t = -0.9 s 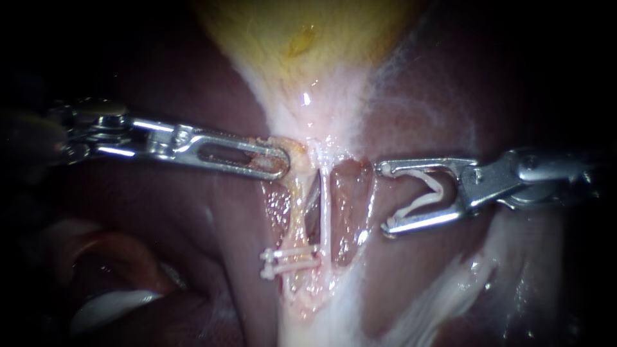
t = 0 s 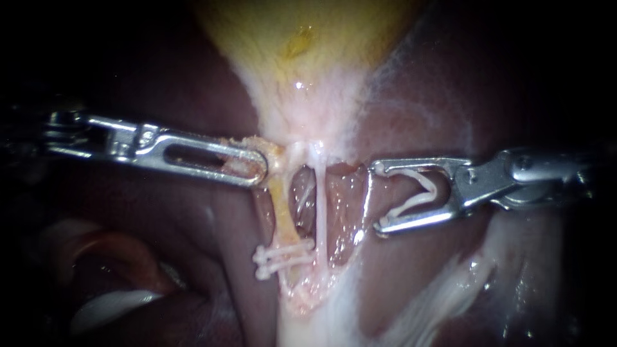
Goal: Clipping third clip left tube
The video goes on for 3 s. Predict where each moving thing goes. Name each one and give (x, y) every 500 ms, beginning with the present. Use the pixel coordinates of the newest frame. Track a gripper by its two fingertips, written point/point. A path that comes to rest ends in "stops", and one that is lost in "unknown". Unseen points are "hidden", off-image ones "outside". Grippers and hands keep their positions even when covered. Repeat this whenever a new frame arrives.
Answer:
white surgical clip: (410, 196) (371, 206) (338, 211) (301, 227) (282, 231) (286, 218) (289, 207)
right gripper: (372, 167)/(376, 228) (335, 178)/(337, 238) (302, 183)/(303, 243) (271, 200)/(270, 258) (247, 209)/(250, 261) (249, 206)/(252, 236) (252, 204)/(255, 216)

